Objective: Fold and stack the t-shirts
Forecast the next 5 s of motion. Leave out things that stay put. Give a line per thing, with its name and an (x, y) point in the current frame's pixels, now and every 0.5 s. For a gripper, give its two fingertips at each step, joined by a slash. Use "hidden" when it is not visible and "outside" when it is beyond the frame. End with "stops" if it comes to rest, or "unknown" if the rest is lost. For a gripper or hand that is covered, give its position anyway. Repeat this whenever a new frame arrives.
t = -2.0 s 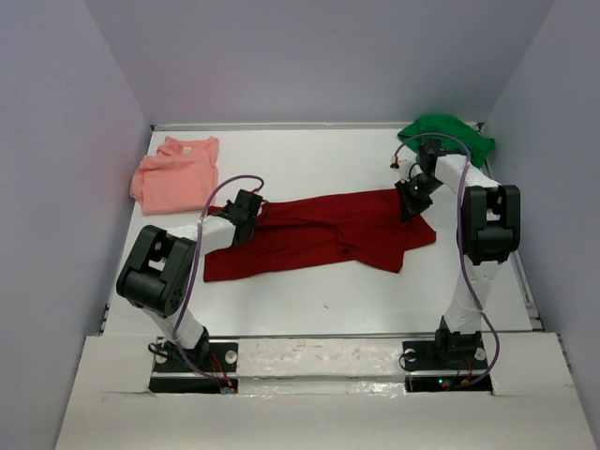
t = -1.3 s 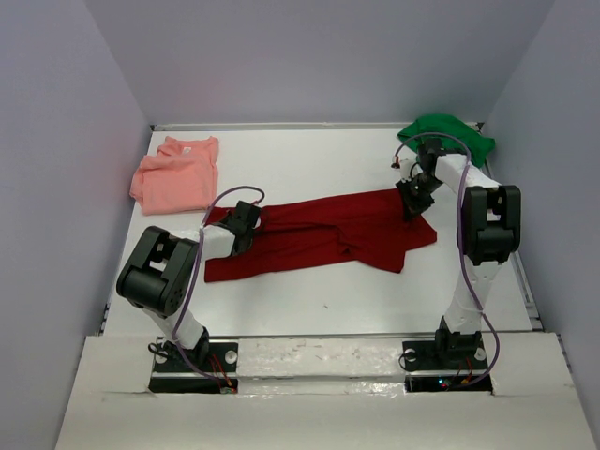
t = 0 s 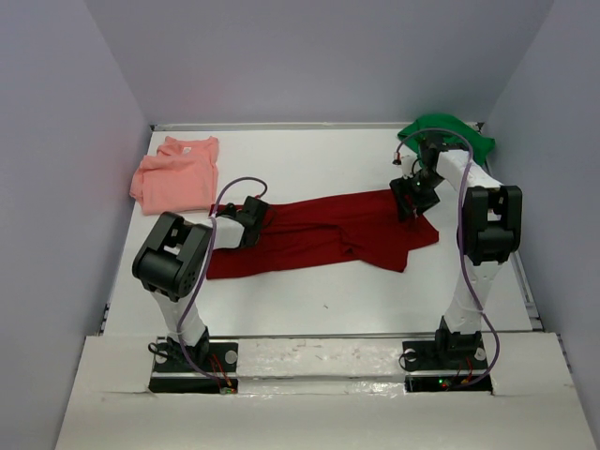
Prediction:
dark red t-shirt: (325, 233) (324, 233) (324, 233) (324, 233) (324, 233) (324, 232) (318, 231) (309, 230) (307, 230) (307, 229) (295, 211)
robot's left gripper: (200, 225)/(208, 236) (190, 208)/(202, 223) (202, 199)/(217, 213) (242, 209)/(248, 213) (231, 209)/(237, 213) (228, 213)/(233, 216) (222, 207)/(226, 209) (208, 212)/(211, 213) (198, 171)/(207, 174) (194, 193)/(203, 196) (178, 194)/(190, 197)
robot's right gripper: (399, 220)/(417, 214) (400, 218)/(419, 211) (399, 217)/(418, 210) (403, 223)/(423, 216) (405, 226)/(426, 219) (405, 226)/(426, 219) (405, 226)/(426, 219) (403, 227)/(423, 221) (381, 228)/(398, 221) (362, 238)/(380, 229) (352, 200)/(372, 191)

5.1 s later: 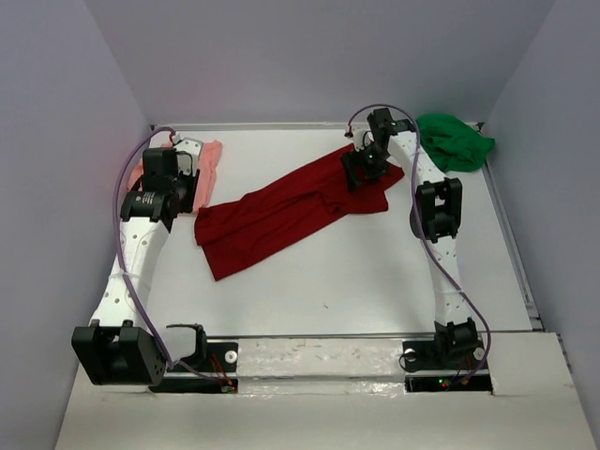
robot's left gripper: (174, 196)/(187, 199) (167, 198)/(185, 201) (172, 205)/(190, 209) (169, 206)/(197, 213) (163, 207)/(196, 214) (162, 208)/(195, 215) (159, 212)/(192, 218) (168, 211)/(200, 218) (192, 221)/(218, 237) (201, 234)/(221, 252) (211, 239)/(227, 258)
robot's right gripper: (348, 192)/(368, 183) (341, 174)/(361, 163) (345, 165)/(366, 152) (348, 197)/(367, 187) (342, 183)/(360, 172) (339, 177)/(359, 168) (335, 158)/(356, 149) (350, 157)/(373, 144) (419, 140)/(455, 125) (424, 190)/(458, 176) (426, 194)/(460, 181)

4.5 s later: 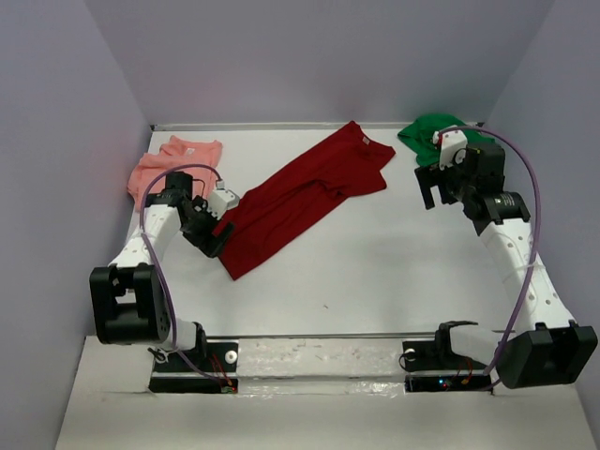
dark red t-shirt: (297, 196) (297, 196) (297, 196) (302, 199) (313, 206) (330, 214) (341, 221) stops
robot's left gripper: (202, 235)/(221, 253) (212, 239)/(228, 258) (223, 236)/(237, 255) (236, 248)/(246, 271) (269, 267)/(273, 293) (310, 286)/(308, 313) (345, 300)/(340, 328) (343, 272)/(341, 304) (227, 187)/(252, 205) (176, 201)/(207, 208) (173, 206)/(204, 211)
robot's right gripper: (425, 190)/(459, 176) (425, 195)/(459, 182) (423, 199)/(456, 186) (420, 199)/(452, 187) (420, 199)/(451, 187) (419, 200)/(450, 188) (415, 202)/(445, 190) (408, 206)/(437, 195) (392, 181)/(415, 172) (358, 173)/(377, 162) (350, 180)/(367, 171)

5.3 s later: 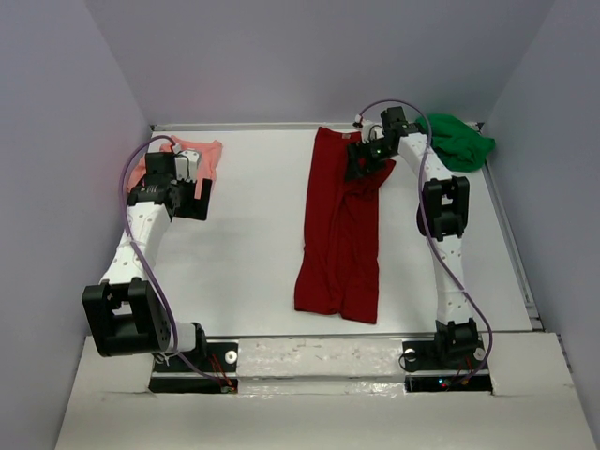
dark red t-shirt: (343, 224) (341, 223) (341, 223) (341, 219) (340, 212) (339, 204) stops
robot's left gripper: (172, 207)/(203, 212) (167, 209)/(198, 214) (167, 208)/(198, 213) (167, 207)/(198, 212) (166, 208)/(198, 212) (163, 209)/(195, 213) (169, 207)/(200, 211) (212, 209)/(238, 223) (262, 237)/(274, 252) (286, 263)/(294, 279) (292, 269)/(299, 283)
robot's right gripper: (343, 181)/(359, 175) (333, 161)/(350, 158) (341, 165)/(361, 155) (346, 193)/(363, 177) (347, 202)/(364, 186) (339, 180)/(356, 163) (350, 187)/(369, 171) (366, 222)/(385, 204) (378, 260)/(397, 244) (373, 269)/(391, 258) (371, 272)/(387, 263)

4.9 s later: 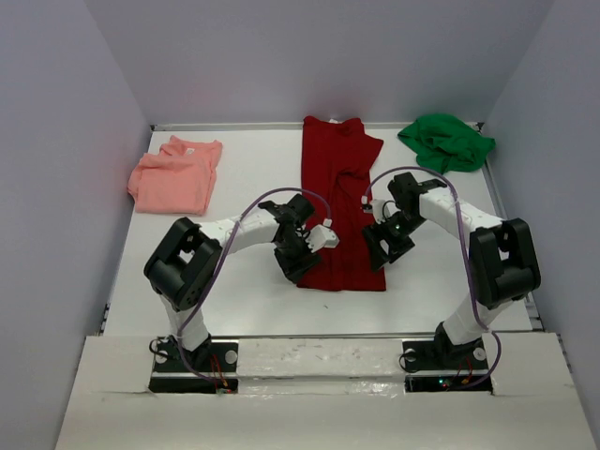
robot's left gripper: (292, 269)/(298, 283) (303, 267)/(307, 276) (302, 275)/(306, 283) (297, 276)/(300, 285) (297, 277)/(300, 286) (297, 276)/(300, 285) (299, 281)/(299, 281) (300, 280)/(304, 289) (298, 280)/(302, 289) (299, 283)/(299, 284) (305, 275)/(305, 275)
robot's right gripper: (371, 271)/(387, 262) (371, 273)/(387, 265) (372, 279)/(386, 273) (378, 281)/(387, 277) (381, 289)/(390, 286) (381, 290)/(383, 289) (382, 289)/(382, 289) (382, 288)/(382, 288) (382, 288)/(382, 288) (382, 288)/(382, 288) (378, 268)/(378, 268)

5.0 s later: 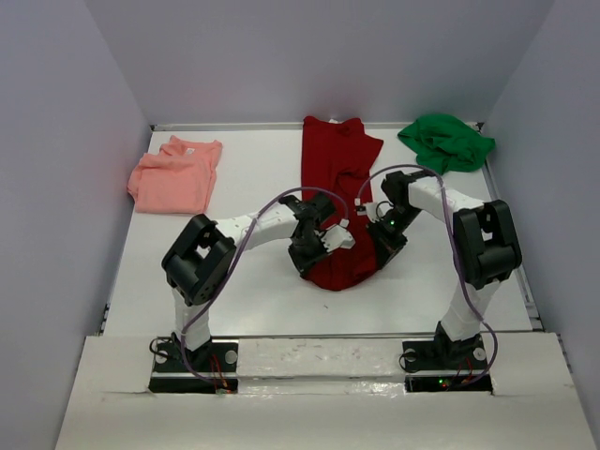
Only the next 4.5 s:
dark red t-shirt: (339, 201) (339, 193) (338, 186) (337, 180) (336, 176) (336, 173) stops
robot's left gripper: (305, 275)/(305, 275) (307, 248)/(307, 248) (298, 220)/(298, 220) (302, 200)/(302, 200) (295, 183)/(295, 183) (295, 177)/(295, 177) (300, 173)/(300, 173) (300, 165)/(300, 165) (301, 165)/(301, 165) (296, 157)/(305, 169)
robot's right gripper: (378, 268)/(378, 268) (377, 250)/(377, 250) (374, 222)/(374, 222) (367, 206)/(367, 206) (370, 184)/(370, 184) (369, 176)/(369, 176) (368, 176)/(368, 176) (373, 170)/(373, 170) (370, 172)/(371, 172) (359, 175)/(381, 165)

